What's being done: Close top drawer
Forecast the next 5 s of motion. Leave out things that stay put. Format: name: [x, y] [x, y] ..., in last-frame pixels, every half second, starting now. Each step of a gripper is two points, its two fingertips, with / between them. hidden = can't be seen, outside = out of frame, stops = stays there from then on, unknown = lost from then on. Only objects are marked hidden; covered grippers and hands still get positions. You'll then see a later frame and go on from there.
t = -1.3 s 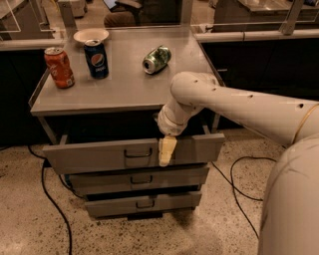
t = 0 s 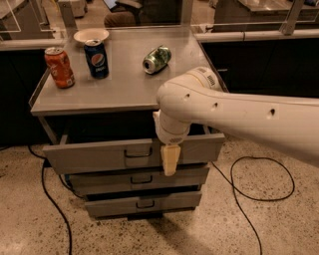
robot gripper: [169, 174]/[155, 115] [173, 180]/[161, 118] [173, 184]/[167, 124] [175, 191]/[170, 132] [180, 203]/[174, 143] [180, 208]/[172, 153] [174, 203]/[166, 161] [171, 189]/[167, 174] [169, 184]/[168, 179] [169, 178]/[168, 173] [169, 170]/[168, 165]

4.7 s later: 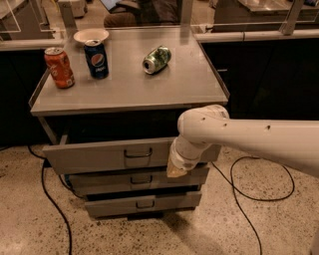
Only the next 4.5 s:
gray drawer with black handle: [135, 148] [135, 148] [135, 148] [134, 147] [134, 145] [133, 141] stops
robot gripper: [169, 176]/[168, 171] [168, 168]/[167, 163] [167, 161]/[166, 157] [166, 156]/[165, 153] [166, 152]/[165, 148] [166, 147]/[165, 144] [167, 146]/[166, 143] [168, 146]/[166, 142] [168, 146]/[166, 141] [174, 155]/[169, 134]

